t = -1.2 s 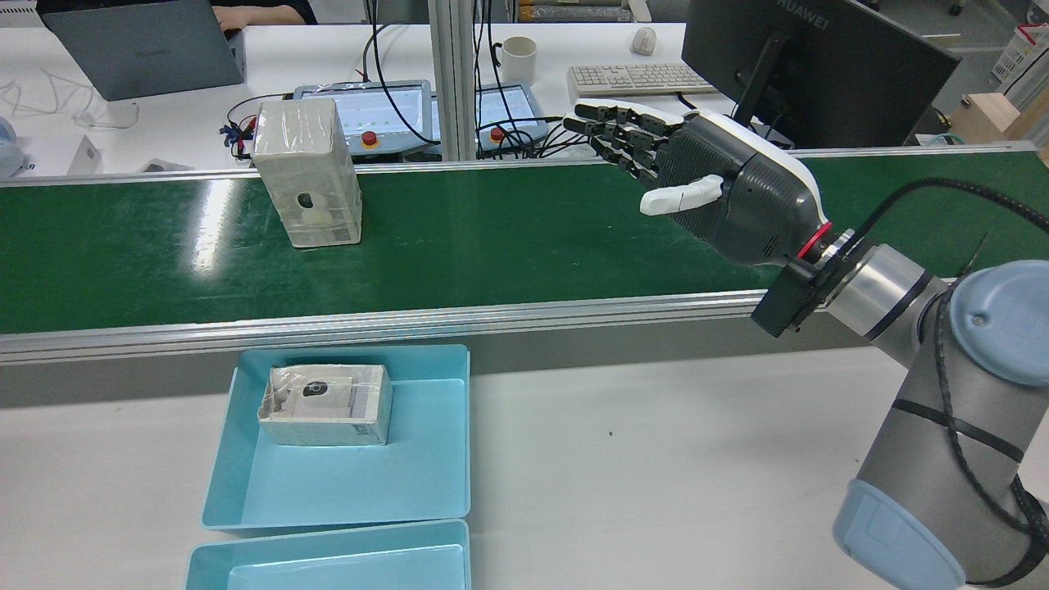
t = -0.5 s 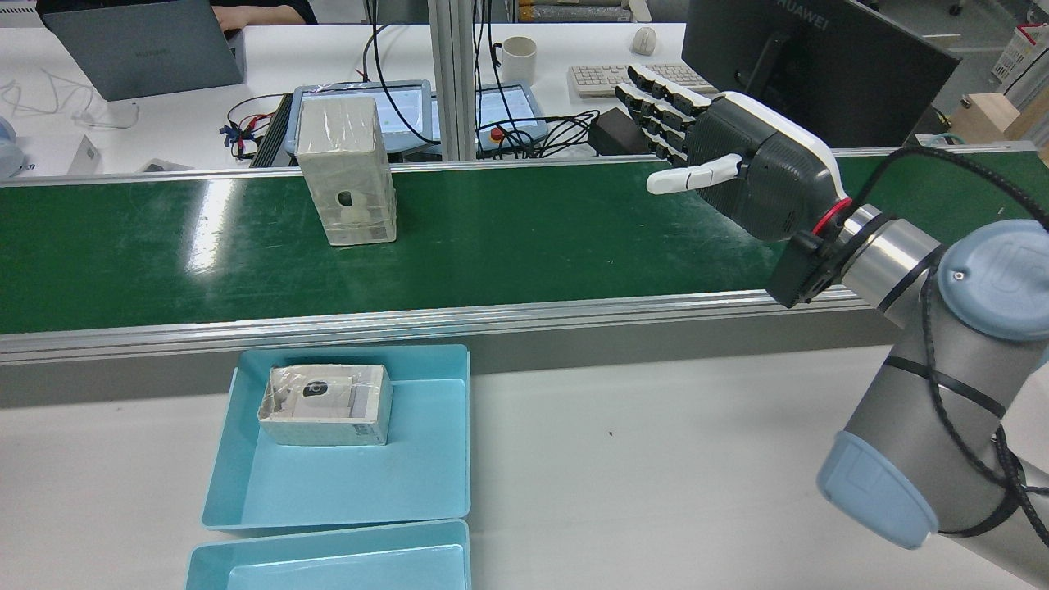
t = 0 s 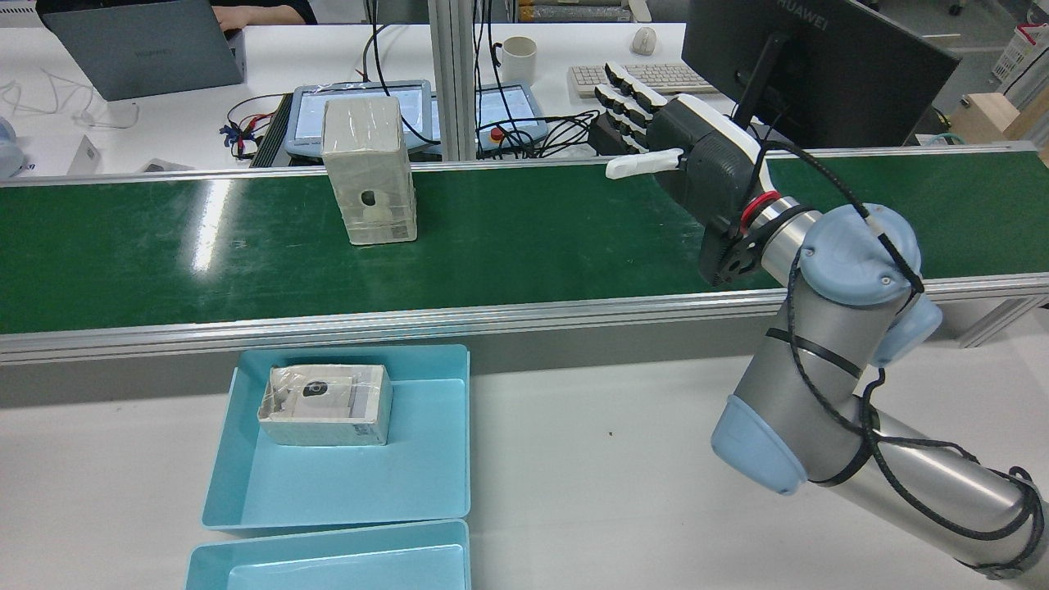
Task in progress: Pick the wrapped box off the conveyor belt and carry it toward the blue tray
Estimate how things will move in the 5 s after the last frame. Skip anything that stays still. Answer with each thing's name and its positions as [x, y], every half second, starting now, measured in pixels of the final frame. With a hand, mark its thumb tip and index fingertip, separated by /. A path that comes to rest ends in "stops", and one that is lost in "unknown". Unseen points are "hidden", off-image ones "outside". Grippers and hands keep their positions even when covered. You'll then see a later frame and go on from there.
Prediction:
plastic-wrapped white box: [369, 169] [384, 169] [408, 168] [433, 168] [459, 167] [472, 172] [485, 176] [466, 197] [375, 298] [311, 328] [310, 398]
five-fingered robot hand: [608, 170]/[606, 64] [563, 186]/[574, 84] [535, 188]/[553, 87] [511, 188]/[534, 87] [487, 188]/[515, 87] [498, 161]/[510, 89] [513, 131]/[507, 91] [498, 119]/[476, 104] [419, 206]/[387, 186] [369, 290]/[349, 226] [401, 352]/[374, 190]

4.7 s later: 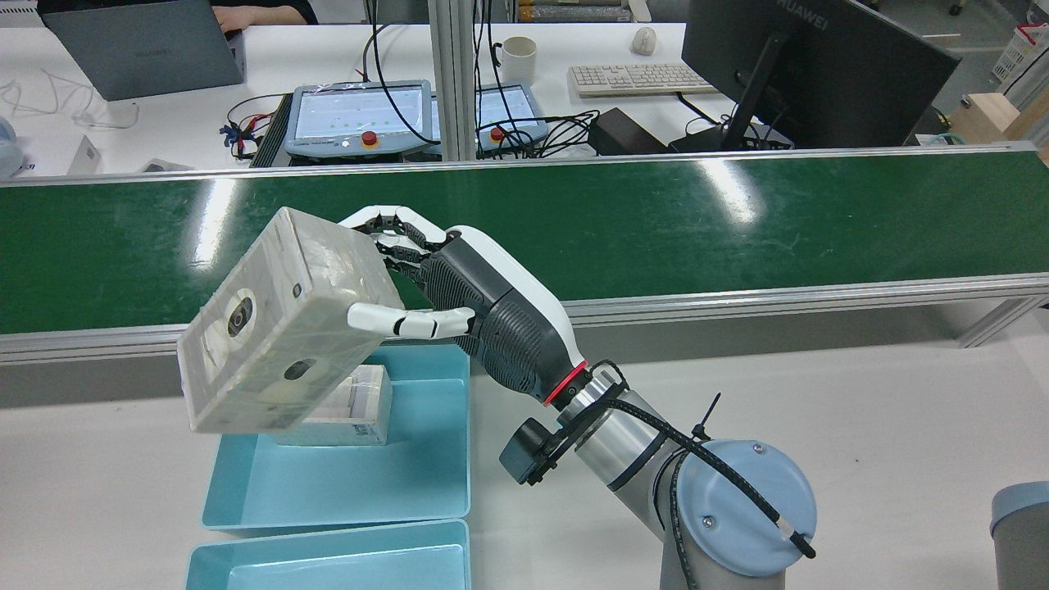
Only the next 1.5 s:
plastic-wrapped white box: [288, 323] [321, 436] [340, 470] [349, 462]
five-fingered robot hand: [351, 315]/[339, 228] [427, 371]/[391, 171] [548, 309]/[510, 99] [654, 215]/[623, 41]

